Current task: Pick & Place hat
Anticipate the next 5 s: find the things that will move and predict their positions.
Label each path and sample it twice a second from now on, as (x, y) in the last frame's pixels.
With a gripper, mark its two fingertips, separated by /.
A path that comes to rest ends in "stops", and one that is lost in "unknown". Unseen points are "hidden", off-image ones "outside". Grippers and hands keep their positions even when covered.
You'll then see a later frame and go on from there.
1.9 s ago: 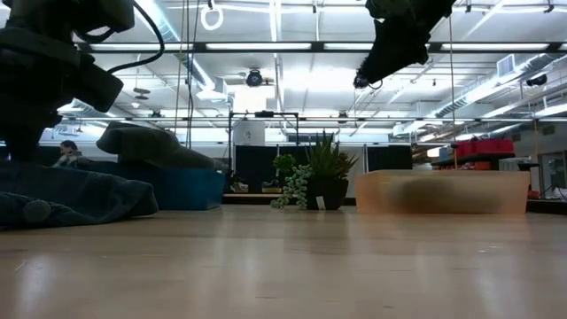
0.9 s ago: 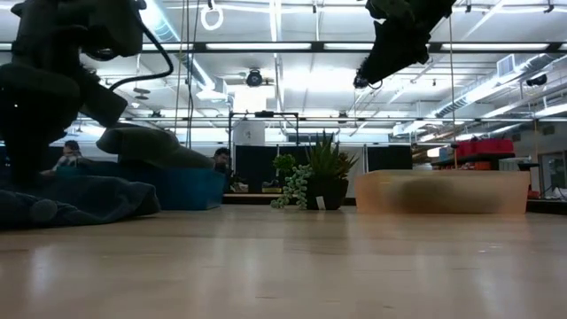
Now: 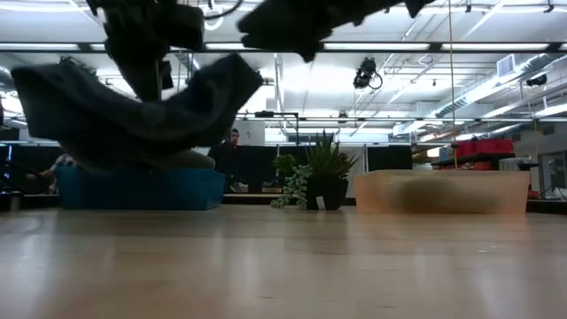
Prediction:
blue denim cap: (136, 115) (178, 137) (193, 138) (198, 137) (199, 135) (197, 124) (315, 137) (351, 147) (387, 157) (423, 167) (425, 167)
robot's left gripper: (157, 108)/(157, 108) (186, 131)/(185, 131) (195, 126)/(195, 126) (196, 126)/(196, 125) (201, 121)/(201, 120) (209, 121)/(207, 118) stops
robot's right gripper: (242, 30)/(245, 43) (213, 91)/(220, 98) (217, 119)/(224, 121) (220, 123)/(226, 124) (226, 129)/(233, 131) (233, 132)/(233, 133) (339, 130)/(339, 130) (421, 73)/(422, 73) (469, 123)/(470, 123) (440, 158)/(440, 158) (441, 157)/(454, 153)

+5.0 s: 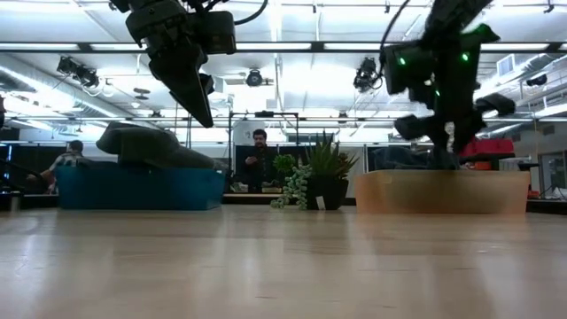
robot's left gripper: (210, 124)/(205, 116) (200, 84)/(197, 75) (128, 26)/(125, 13) (112, 16)/(105, 1) (129, 26)/(122, 12) (148, 62)/(142, 50) (151, 84)/(145, 73) stops
robot's right gripper: (441, 157)/(454, 153) (389, 85)/(402, 83) (412, 34)/(410, 41) (454, 8)/(441, 18) (475, 28)/(461, 37) (476, 41)/(461, 52) (476, 55)/(462, 65) stops

